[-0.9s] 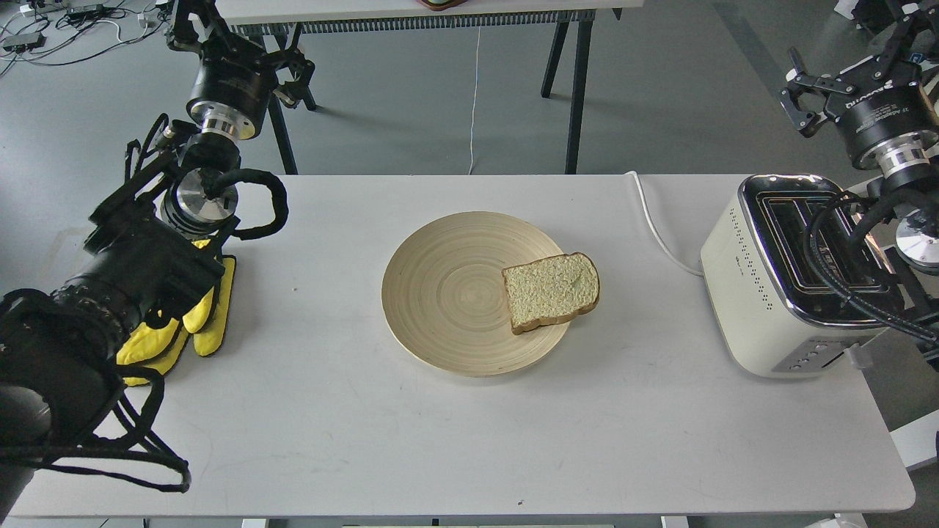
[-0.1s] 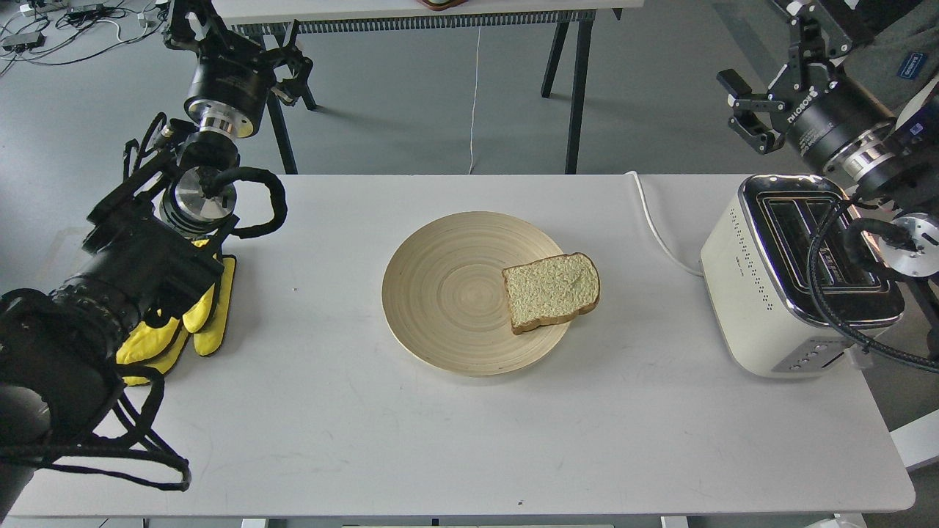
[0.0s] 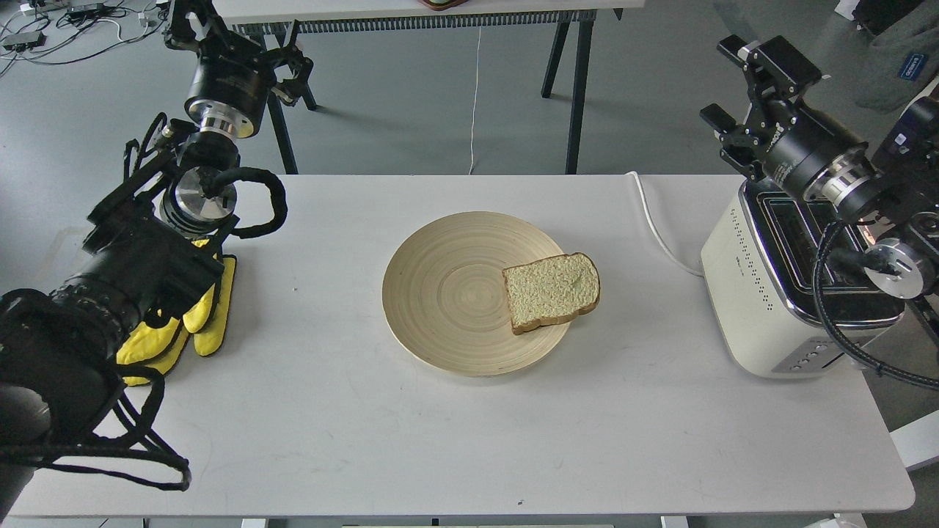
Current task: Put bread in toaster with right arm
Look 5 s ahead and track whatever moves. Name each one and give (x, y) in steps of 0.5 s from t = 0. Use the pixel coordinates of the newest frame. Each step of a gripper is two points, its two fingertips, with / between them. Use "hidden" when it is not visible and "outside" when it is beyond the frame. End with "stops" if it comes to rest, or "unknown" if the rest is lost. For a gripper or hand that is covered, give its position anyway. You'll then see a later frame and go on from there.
slice of bread: (552, 292) (552, 292) (552, 292) (549, 291) (577, 249) (791, 152) (863, 174) (842, 208) (808, 237) stops
robot's right gripper: (723, 50)/(709, 110) (626, 203)/(657, 229) (594, 262)/(619, 280) (583, 280)/(590, 286) (597, 250)/(600, 252) (827, 119)/(831, 120) (926, 156)/(931, 157) (897, 200)/(902, 201) (834, 212)/(891, 224) (809, 25)/(816, 80) outside/(748, 30)

